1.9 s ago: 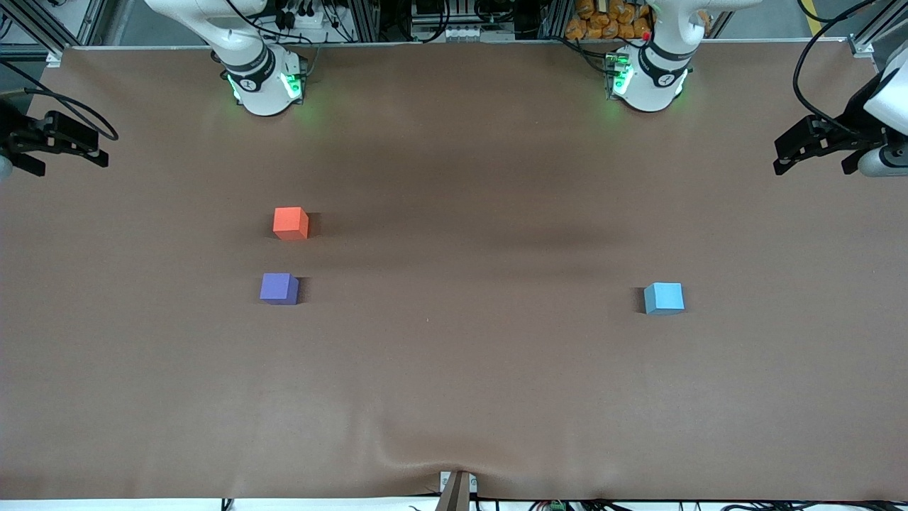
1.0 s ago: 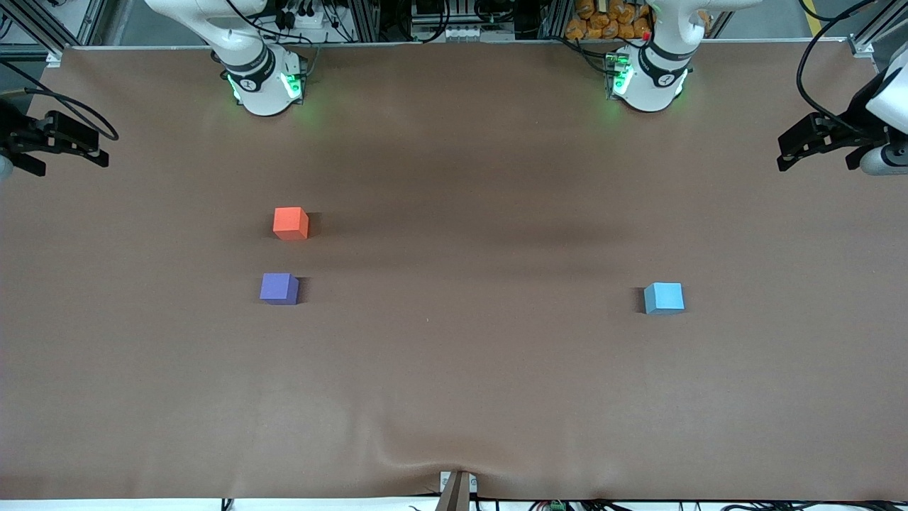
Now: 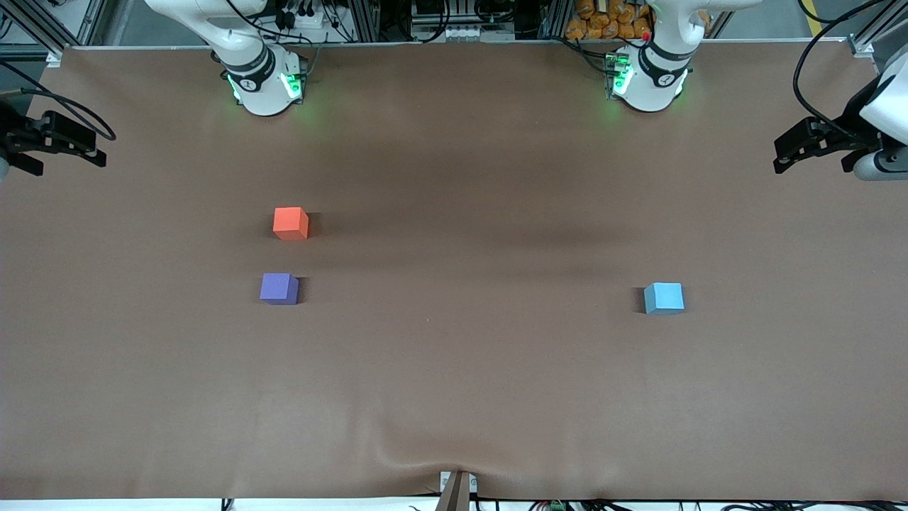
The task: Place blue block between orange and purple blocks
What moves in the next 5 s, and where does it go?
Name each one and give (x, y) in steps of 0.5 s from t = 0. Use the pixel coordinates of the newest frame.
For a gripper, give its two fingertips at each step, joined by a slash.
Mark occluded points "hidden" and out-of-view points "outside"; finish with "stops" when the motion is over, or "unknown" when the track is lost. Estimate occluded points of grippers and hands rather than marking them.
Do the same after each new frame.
light blue block: (664, 298) (664, 298) (664, 298) (664, 298) (664, 298) (664, 298) (664, 298) (664, 298) (641, 298) hidden hidden
robot's left gripper: (779, 169)/(841, 166) (779, 172)/(840, 169) (769, 188)/(829, 186) (713, 258)/(761, 257) (678, 291)/(721, 290) (661, 298)/(700, 298) (644, 299)/(682, 301) (644, 300)/(679, 301) (638, 301)/(662, 303) (564, 294)/(588, 301) (458, 275)/(480, 285)

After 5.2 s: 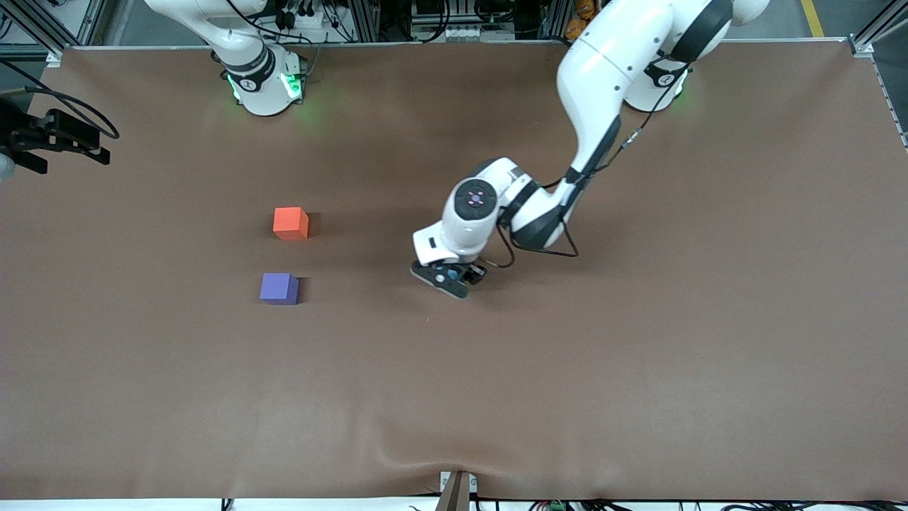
light blue block: hidden hidden (420, 251) (420, 251) (420, 251) (411, 251) (369, 248) (326, 245) (300, 250) (278, 257) (282, 257)
robot's left gripper: (439, 268)/(460, 279) (413, 250)/(433, 260) (407, 251)/(444, 264) (542, 275)/(593, 274) (703, 263)/(762, 260) (760, 238)/(822, 235) (743, 195)/(802, 194) (756, 175)/(817, 175) (754, 177)/(815, 177) (758, 175)/(819, 174) (762, 173)/(822, 171)
robot's right gripper: (48, 167)/(106, 159) (73, 186)/(128, 177) (123, 241)/(173, 231) (223, 248)/(267, 252) (352, 247)/(391, 260) (401, 247)/(435, 259) (409, 247)/(431, 255) (328, 238)/(353, 243) (274, 247)/(298, 247) (261, 255)/(284, 253) (266, 255)/(288, 253)

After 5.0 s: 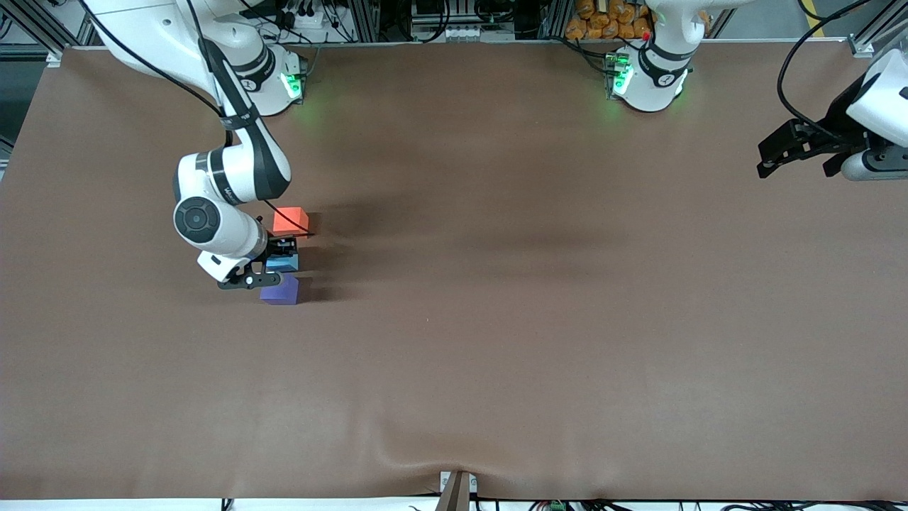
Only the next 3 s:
robot's left gripper: (763, 173)/(823, 171) (746, 145)/(809, 145) (754, 137)/(818, 137) (761, 137)/(825, 136) (796, 137)/(860, 132) (751, 145)/(813, 144) (762, 148)/(824, 146)
robot's right gripper: (266, 255)/(288, 253) (269, 257)/(291, 255) (264, 254)/(293, 252) (212, 262)/(259, 260) (93, 232)/(146, 237) (41, 167)/(95, 170) (56, 164)/(111, 167)

